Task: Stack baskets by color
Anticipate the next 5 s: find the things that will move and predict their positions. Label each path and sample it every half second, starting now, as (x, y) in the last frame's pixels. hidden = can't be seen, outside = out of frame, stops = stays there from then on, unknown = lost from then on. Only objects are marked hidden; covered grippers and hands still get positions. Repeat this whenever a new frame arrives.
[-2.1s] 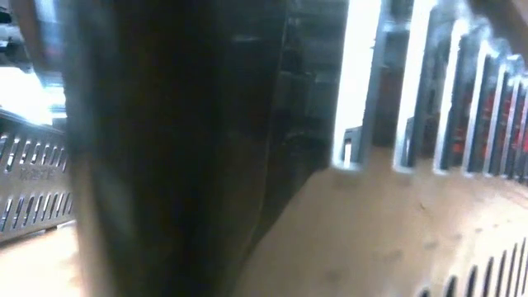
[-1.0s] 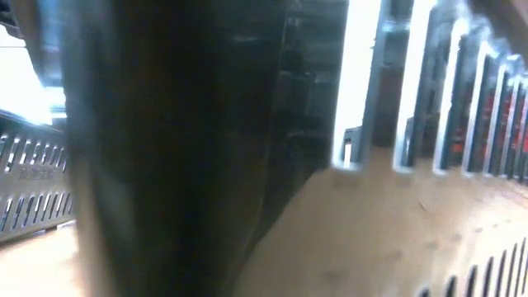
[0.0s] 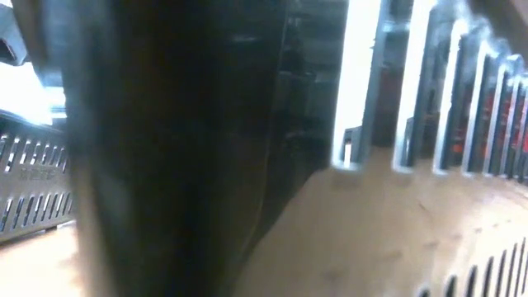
black slotted plastic basket: hidden hidden hidden hidden hidden hidden (29, 66) (29, 61) (29, 60) (31, 77) (34, 97)

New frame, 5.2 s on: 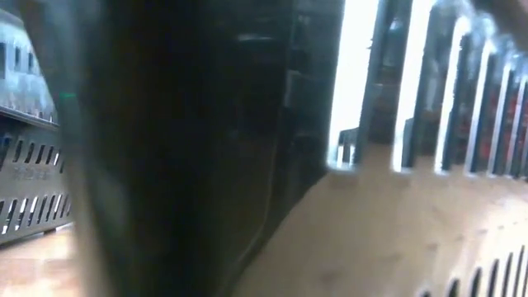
black slotted plastic basket: (292, 148) (292, 148) (292, 148) (292, 148) (292, 148) (292, 148) (292, 148) (229, 107) (166, 65) (106, 33) (66, 37)
black slotted plastic basket: (35, 103) (43, 157) stops

